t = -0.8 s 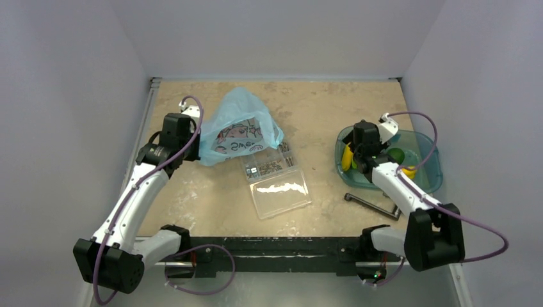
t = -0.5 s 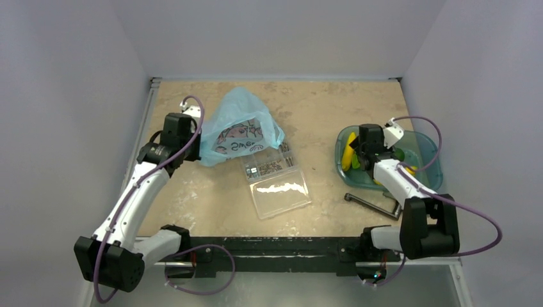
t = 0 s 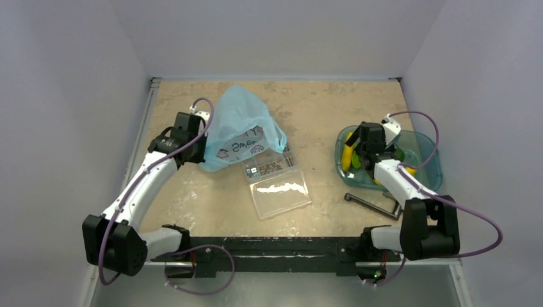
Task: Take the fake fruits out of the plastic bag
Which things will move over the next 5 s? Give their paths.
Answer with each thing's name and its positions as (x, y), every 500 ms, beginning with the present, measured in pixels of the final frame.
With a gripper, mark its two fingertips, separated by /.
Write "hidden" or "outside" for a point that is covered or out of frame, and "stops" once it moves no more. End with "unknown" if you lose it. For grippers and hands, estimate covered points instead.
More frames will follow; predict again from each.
light blue plastic bag: (242, 130) (238, 131) (237, 128) (237, 128) (236, 124) (229, 121) (221, 118) (220, 115) (218, 115) (219, 118) (219, 124)
robot's left gripper: (199, 157)/(199, 157) (195, 159)/(195, 159) (193, 155)/(193, 155) (193, 150)/(193, 150) (197, 149)/(203, 150) (181, 133)/(193, 133) (181, 119)/(189, 116) (178, 93)/(183, 91) (191, 114)/(195, 112) (206, 127)/(208, 125) (208, 132)/(210, 131)
robot's right gripper: (355, 140)/(374, 154) (298, 127)/(321, 125) (234, 162)/(240, 155) (218, 149)/(222, 147) (212, 140)/(218, 138) (209, 138)/(222, 134) (200, 134)/(218, 130) (198, 124)/(215, 121) (195, 124)/(212, 122) (196, 126)/(212, 125) (195, 137)/(210, 135)

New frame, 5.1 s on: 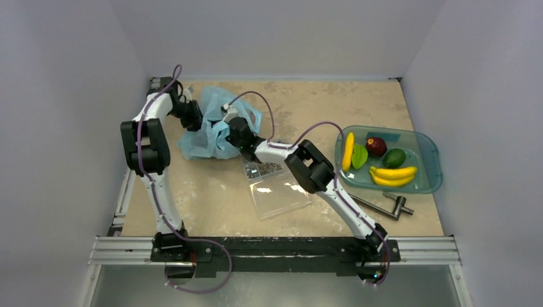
light blue plastic bag: (219, 126) (218, 127) (218, 131) (218, 132) (221, 130) (222, 131) (224, 131) (223, 131) (208, 125) (200, 124) (199, 122)
bright red fake fruit: hidden hidden hidden (210, 142) (224, 133) (288, 116) hidden hidden hidden (357, 174) (363, 174)
robot's left gripper: (207, 130)/(210, 129) (183, 129)/(191, 124) (188, 149)/(196, 143) (189, 152)/(196, 146) (189, 146)/(196, 141) (197, 129)/(204, 126) (227, 129)/(233, 132) (249, 152)/(254, 153) (216, 122)/(222, 121) (217, 114)/(226, 113) (202, 121)/(212, 124)
robot's right gripper: (195, 140)/(210, 137) (193, 146)/(209, 139) (194, 150)/(204, 145) (200, 146)/(212, 140) (214, 141)/(227, 135) (278, 117)/(294, 114) (342, 123)/(358, 130) (364, 148)/(377, 158) (359, 150)/(372, 161) (355, 151)/(375, 166) (358, 129)/(382, 138)

